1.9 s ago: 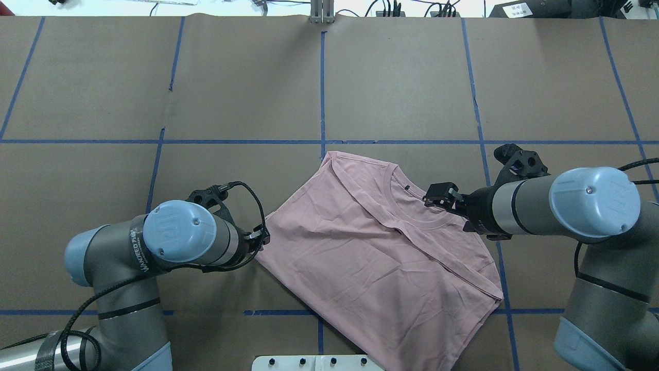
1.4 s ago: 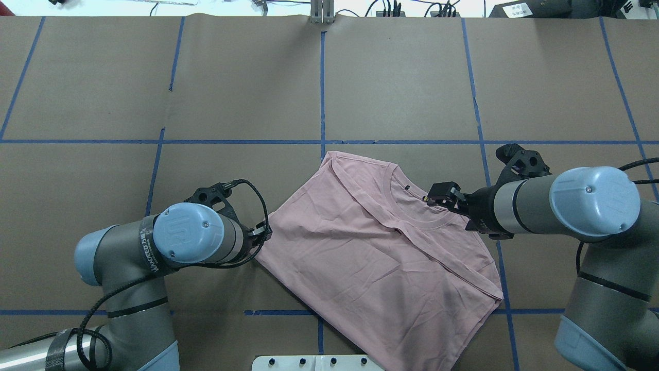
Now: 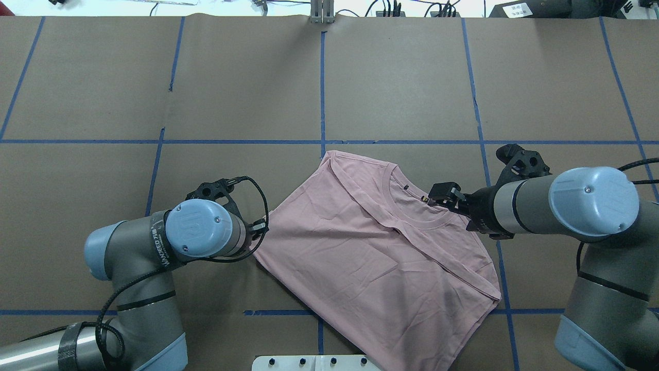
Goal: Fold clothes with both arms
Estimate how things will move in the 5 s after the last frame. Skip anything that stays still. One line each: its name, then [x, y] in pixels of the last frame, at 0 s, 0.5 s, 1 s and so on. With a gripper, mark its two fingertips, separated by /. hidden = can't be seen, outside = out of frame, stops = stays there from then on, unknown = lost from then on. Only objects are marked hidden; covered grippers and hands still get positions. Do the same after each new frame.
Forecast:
pink t-shirt: [381, 259] [354, 234] [331, 213] [317, 196] [303, 179] stops
robot's left gripper: [247, 240]/[248, 240] [237, 184]/[237, 184] [244, 102]/[244, 102] [236, 78]/[240, 76] [223, 95]/[237, 88] stops
robot's right gripper: [431, 202]/[466, 224] [430, 199]/[465, 222] [428, 197]/[462, 220] [396, 190]/[429, 213] [340, 224]/[370, 250] [332, 241]/[358, 265] [337, 249]/[361, 271] [339, 251]/[360, 270] [339, 248]/[356, 263] [347, 254]/[348, 254] [349, 252]/[349, 253]

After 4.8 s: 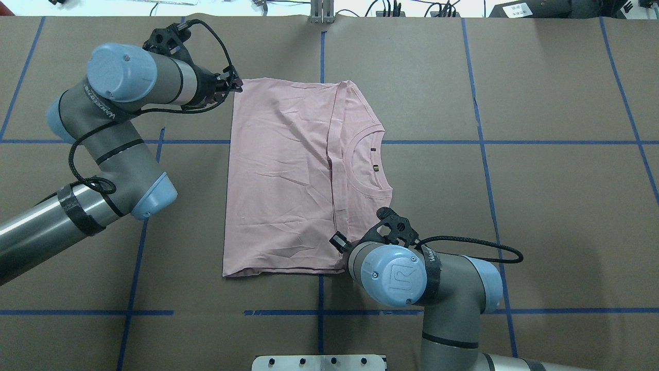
pink t-shirt: [302, 177] [305, 179] [310, 185] [313, 191] [313, 191] [313, 191] [313, 191] [313, 191] [313, 191] [320, 201] [336, 214]
robot's left gripper: [224, 98]/[240, 88] [229, 124]/[245, 113] [240, 217]/[259, 201] [230, 278]/[249, 261] [232, 299]/[252, 283] [234, 296]/[251, 283] [235, 295]/[251, 282] [237, 295]/[251, 284] [248, 289]/[248, 289] [254, 288]/[254, 288] [257, 272]/[257, 272]
robot's right gripper: [348, 253]/[349, 254] [354, 252]/[355, 252] [362, 260]/[363, 261] [363, 262]/[364, 262] [363, 262]/[364, 263] [365, 262]/[366, 262] [365, 262]/[365, 262] [365, 262]/[365, 262] [366, 262]/[367, 262] [371, 274]/[371, 275] [396, 290]/[397, 290]

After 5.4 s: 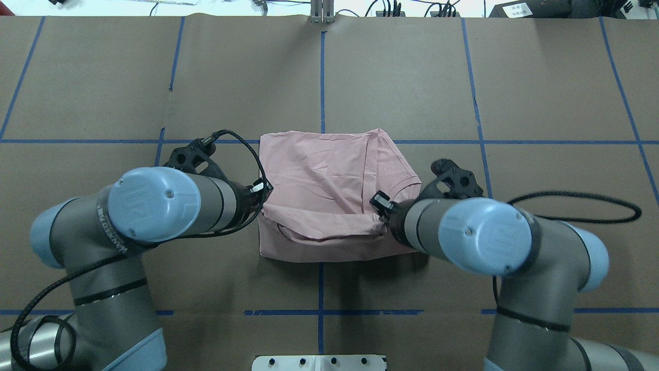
pink t-shirt: [338, 199] [340, 187] [331, 178] [321, 169] stops
robot's left gripper: [259, 205]/[259, 205] [254, 161]/[254, 161] [253, 137]/[253, 137] [237, 102]/[248, 97] [209, 90]/[226, 84] [102, 76]/[122, 77] outside outside outside outside outside
robot's right gripper: [384, 217]/[385, 217] [380, 151]/[380, 151] [372, 133]/[373, 135] [379, 88]/[392, 97] [422, 67]/[455, 84] [533, 58]/[569, 65] [635, 52]/outside outside outside outside outside

